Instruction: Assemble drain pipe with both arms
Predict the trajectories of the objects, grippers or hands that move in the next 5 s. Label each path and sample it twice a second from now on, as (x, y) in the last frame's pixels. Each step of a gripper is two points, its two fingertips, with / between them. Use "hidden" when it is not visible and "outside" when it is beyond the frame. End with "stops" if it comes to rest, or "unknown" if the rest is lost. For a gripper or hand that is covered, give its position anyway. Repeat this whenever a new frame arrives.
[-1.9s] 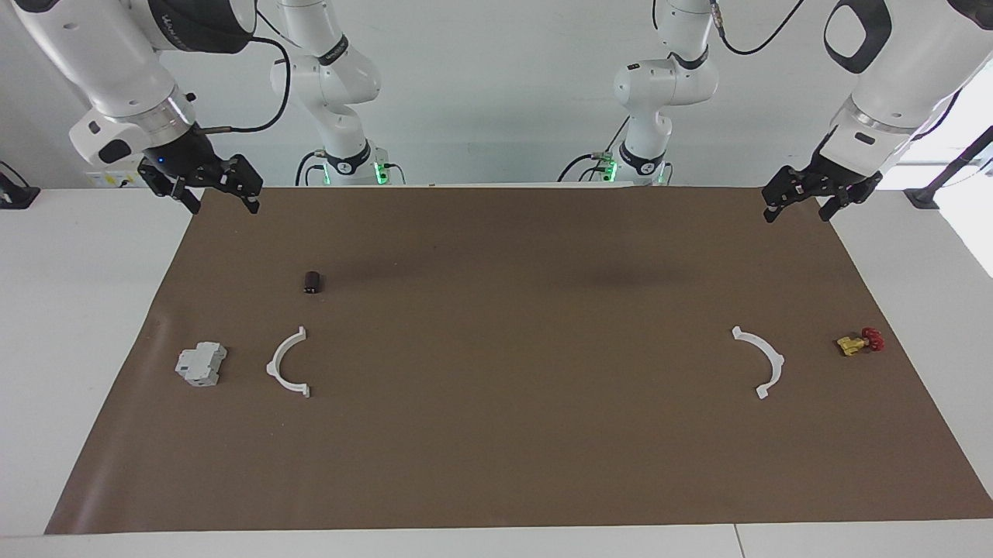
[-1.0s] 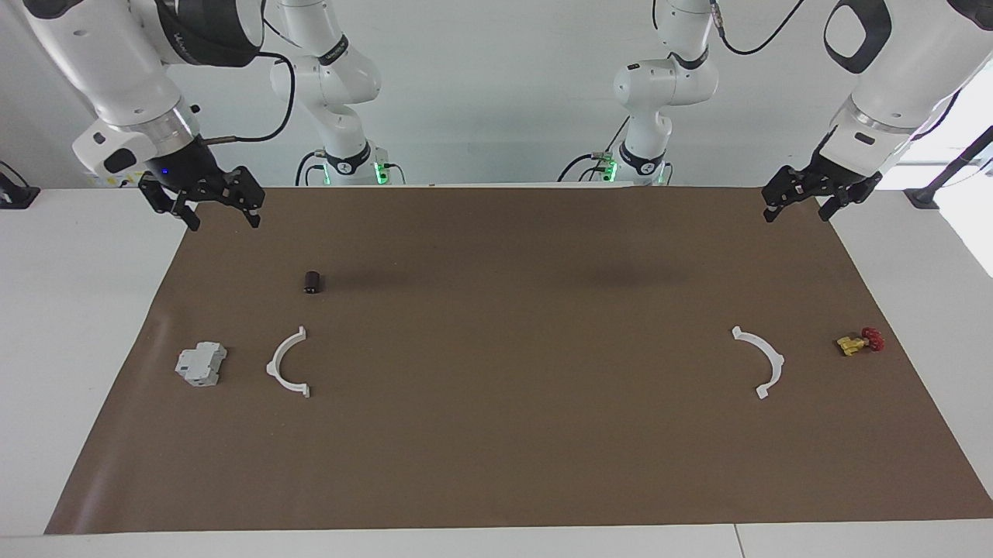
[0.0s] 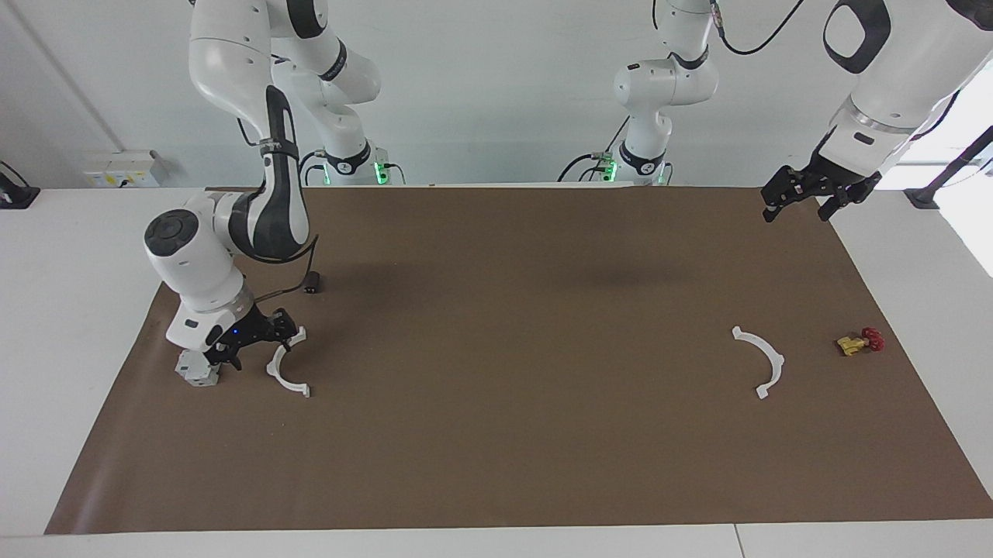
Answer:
white half-ring pipe clamp: (287, 361) (287, 361) (287, 361) (296, 359) (385, 352) (461, 348) (491, 350) stops
robot's left gripper: (771, 218)/(822, 216) (770, 218)/(822, 216) (770, 218)/(822, 216) (770, 218)/(822, 216) (770, 218)/(822, 216) (770, 218)/(822, 216) (771, 218)/(822, 216) (775, 226)/(827, 223) (771, 267)/(820, 265) (768, 317)/(814, 313) (768, 345)/(811, 340)
robot's right gripper: (240, 367)/(285, 351) (254, 379)/(289, 366) (261, 379)/(284, 370) (275, 374)/(285, 370) (395, 358)/(406, 356) (474, 348)/(483, 347) (471, 360)/(480, 359) (469, 362)/(482, 359) (441, 356)/(486, 348) (345, 309)/(398, 308) (301, 257)/(357, 259)

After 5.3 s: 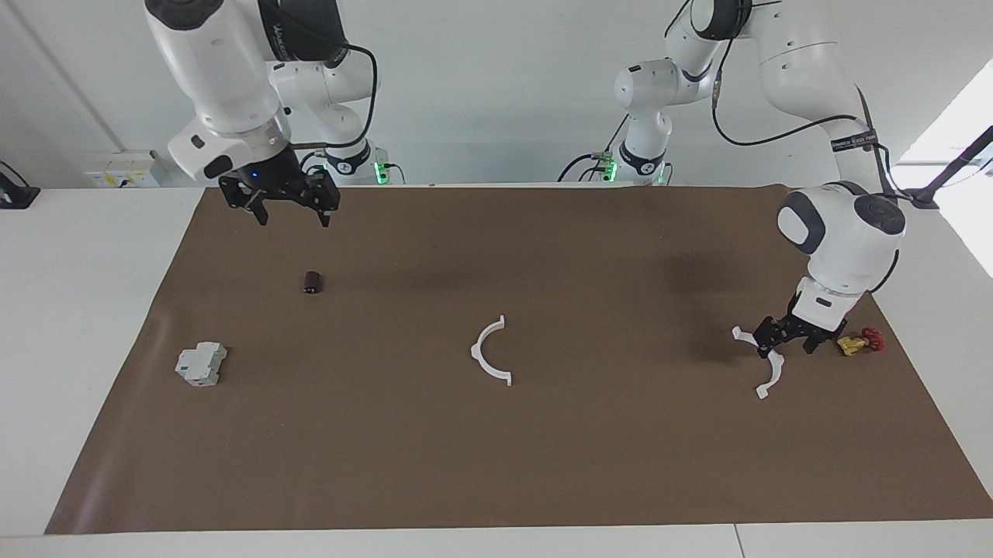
white half-ring pipe clamp: (762, 361) (762, 361) (762, 361) (762, 361) (760, 358) (718, 357) (625, 362) (565, 365) (543, 360) (533, 354) (528, 351)
robot's left gripper: (765, 355)/(807, 351) (765, 361)/(801, 357) (771, 364)/(797, 361) (773, 364)/(787, 362) (775, 356)/(784, 355) (729, 356)/(738, 355) (633, 358)/(643, 356) (571, 363)/(581, 361) (555, 360)/(564, 359) (544, 353)/(553, 352) (541, 351)/(550, 350)
robot's right gripper: (267, 222)/(324, 224) (224, 202)/(280, 204) (204, 207)/(259, 211) (193, 207)/(248, 211) (190, 198)/(247, 201) stops

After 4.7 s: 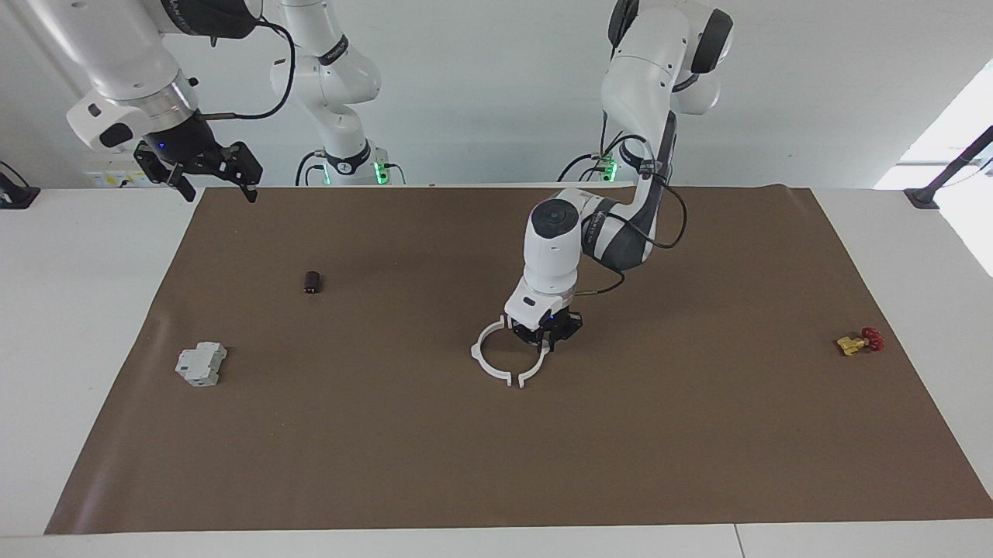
robot's left gripper: (540, 350)/(549, 349) (538, 350)/(547, 349) (537, 348)/(546, 347) (531, 347)/(540, 346) (532, 348)/(542, 348) (531, 350)/(540, 350) (531, 350)/(540, 350) (516, 348)/(556, 345) (547, 350)/(590, 344) (633, 348)/(678, 338) (708, 324)/(754, 317)

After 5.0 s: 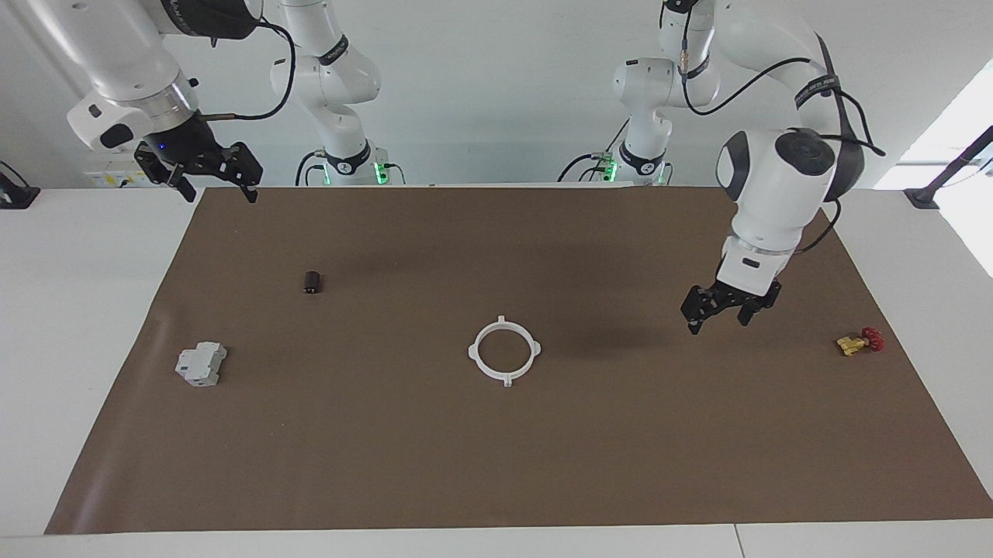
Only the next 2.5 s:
robot's left gripper: (706, 325)/(752, 318) (757, 274)/(805, 266) (779, 238)/(827, 228) (790, 224)/(839, 215) stops

